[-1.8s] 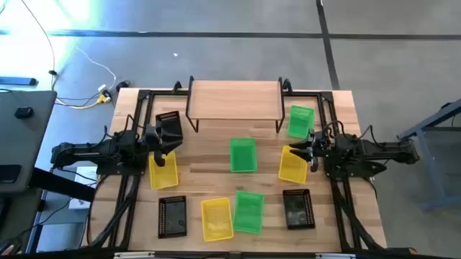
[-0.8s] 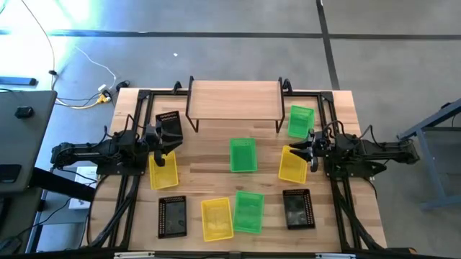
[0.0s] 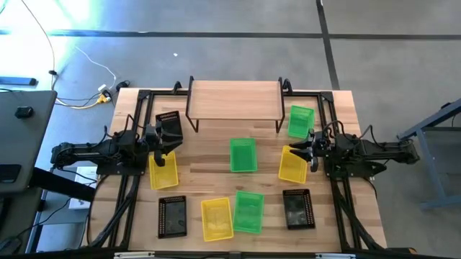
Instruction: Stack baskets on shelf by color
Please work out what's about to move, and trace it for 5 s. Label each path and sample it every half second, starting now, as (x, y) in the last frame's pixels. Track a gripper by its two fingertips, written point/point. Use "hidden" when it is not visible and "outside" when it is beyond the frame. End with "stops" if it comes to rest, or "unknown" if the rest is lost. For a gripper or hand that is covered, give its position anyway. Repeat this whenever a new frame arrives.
robot's left gripper: (183, 138)/(183, 142) (182, 137)/(183, 141) (183, 138)/(183, 142) (183, 138)/(183, 142) (182, 141)/(181, 146) (174, 135)/(172, 141) (174, 139)/(174, 145) (170, 159)/(170, 167) (167, 175)/(167, 183) (165, 183)/(165, 191) (166, 182)/(167, 190)

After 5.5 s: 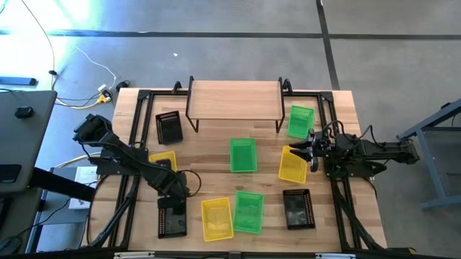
yellow plastic basket: (164, 170) (177, 163) (191, 157) (199, 141) (200, 113) (201, 86) (201, 92) (202, 97) stops
robot's left gripper: (166, 184)/(167, 187) (169, 190)/(169, 190) (182, 185)/(182, 185) (199, 146)/(199, 146) (198, 109)/(198, 109) (198, 101)/(198, 102) (200, 103)/(200, 103) (199, 109)/(199, 109) (200, 109)/(200, 110) (202, 106)/(202, 109) (202, 106)/(203, 111)

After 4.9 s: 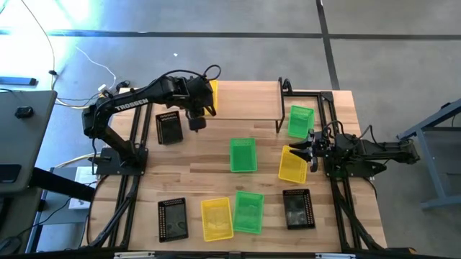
robot's left gripper: (202, 106)/(203, 111) (204, 113)/(206, 117) (208, 132)/(210, 136) (208, 149)/(210, 153) (193, 147)/(195, 152) (182, 152)/(184, 157) (177, 161)/(178, 166) stops
robot's right gripper: (289, 151)/(289, 147) (289, 151)/(289, 147) (289, 149)/(289, 146) (299, 135)/(297, 132) (285, 136)/(285, 132) (264, 155)/(264, 150) (254, 169)/(254, 164) (246, 175)/(246, 170) (246, 175)/(246, 170) (248, 174)/(248, 169) (248, 170)/(248, 170)

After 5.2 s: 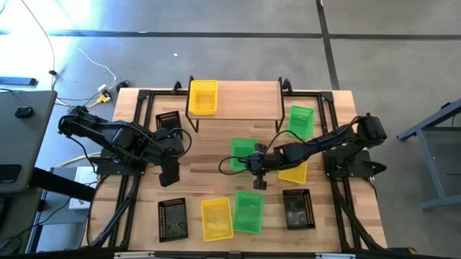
green plastic basket: (244, 155) (240, 163) (236, 160) (256, 122) (268, 95) (269, 93) (266, 99) stops
robot's left gripper: (178, 159)/(180, 164) (178, 160)/(179, 165) (178, 160)/(179, 165) (178, 160)/(180, 165) (178, 160)/(180, 165) (178, 160)/(180, 165) (179, 160)/(181, 165) (179, 160)/(181, 165) (179, 161)/(181, 165) (181, 163)/(183, 167) (181, 175)/(183, 180)
robot's right gripper: (247, 170)/(247, 170) (243, 176)/(243, 176) (241, 171)/(241, 171) (259, 136)/(259, 136) (272, 110)/(272, 110) (272, 110)/(272, 110) (270, 115)/(270, 115) (271, 113)/(271, 113) (272, 113)/(272, 110) (275, 114)/(275, 110) (269, 125)/(269, 121)

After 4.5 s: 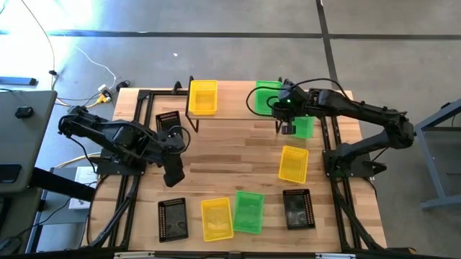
black plastic basket: (173, 219) (173, 219) (173, 219) (173, 219) (173, 219) (173, 219) (173, 219) (175, 219) (179, 217) (185, 204) (194, 182)
robot's left gripper: (181, 163)/(183, 167) (181, 175)/(183, 180) (160, 191)/(163, 195) (152, 207)/(156, 210) (149, 213)/(154, 215) (154, 213)/(159, 215) (156, 215)/(161, 216) (158, 217)/(163, 218) (163, 215)/(163, 215) (171, 199)/(171, 199) (181, 177)/(182, 177)
robot's right gripper: (275, 114)/(275, 110) (269, 125)/(269, 121) (265, 141)/(266, 137) (264, 151)/(264, 147) (262, 157)/(262, 153) (264, 158)/(264, 154) (264, 158)/(264, 154) (265, 158)/(265, 154) (265, 162)/(265, 158) (263, 177)/(261, 172) (253, 181)/(251, 176)

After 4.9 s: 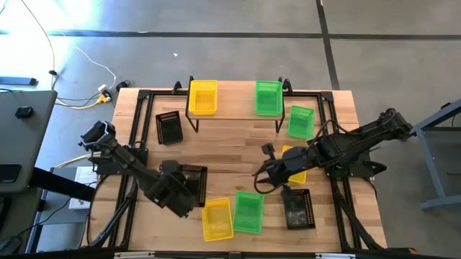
black plastic basket: (192, 186) (206, 165) (207, 159) (210, 155) (215, 155) (220, 154) (222, 155) (224, 156) (230, 156) (234, 125) (238, 94)
robot's left gripper: (179, 181)/(179, 181) (193, 161)/(193, 161) (195, 152)/(195, 152) (197, 151)/(197, 151) (203, 151)/(203, 151) (209, 150)/(210, 150) (210, 150)/(211, 150) (208, 151)/(213, 152) (203, 141)/(208, 143) (197, 132)/(201, 136) (196, 127)/(200, 132)
robot's right gripper: (255, 181)/(253, 176) (244, 172)/(243, 167) (234, 173)/(232, 168) (222, 183)/(220, 178) (220, 181)/(218, 172) (224, 177)/(223, 169) (227, 172)/(227, 172) (234, 173)/(234, 173) (238, 171)/(238, 171) (241, 151)/(241, 151) (241, 116)/(241, 116)

